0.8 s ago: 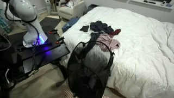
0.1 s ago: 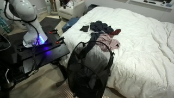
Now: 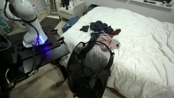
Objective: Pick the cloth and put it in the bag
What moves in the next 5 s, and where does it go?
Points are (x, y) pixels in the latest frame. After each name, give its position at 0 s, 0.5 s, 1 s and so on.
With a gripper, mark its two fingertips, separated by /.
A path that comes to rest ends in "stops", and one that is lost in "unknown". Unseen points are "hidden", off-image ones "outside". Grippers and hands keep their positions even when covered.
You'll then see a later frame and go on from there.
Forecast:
small dark gray cloth: (85, 29) (85, 29) (85, 29) (85, 29) (85, 29) (85, 29) (85, 29) (85, 29) (86, 28) (86, 28) (87, 24)
gripper: (67, 10)/(64, 7) (75, 13)/(71, 11) (81, 17)/(77, 14) (84, 21)/(80, 18) (85, 25)/(81, 23) (84, 28)/(81, 26) (84, 30)/(81, 29) (84, 30)/(83, 29) (85, 29)/(84, 29) (86, 26)/(86, 26) (87, 22)/(86, 22)

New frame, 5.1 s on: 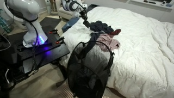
small dark gray cloth: (87, 24) (87, 22) (91, 20) (97, 19) (103, 21) (106, 24) (101, 28) (93, 35) (88, 41) (86, 61) (84, 78)
gripper: (87, 22)/(86, 22) (87, 20)/(87, 20) (92, 19)/(92, 19) (97, 16)/(97, 16) (103, 17)/(104, 16) (106, 18)/(107, 18) (98, 21)/(99, 20) (90, 27)/(91, 27) (84, 33)/(86, 33) (86, 36)/(90, 36) (84, 38)/(96, 37)

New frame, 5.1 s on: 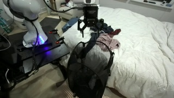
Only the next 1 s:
gripper: (84, 37)/(97, 37) (87, 31)/(98, 29) (88, 21)/(97, 19)

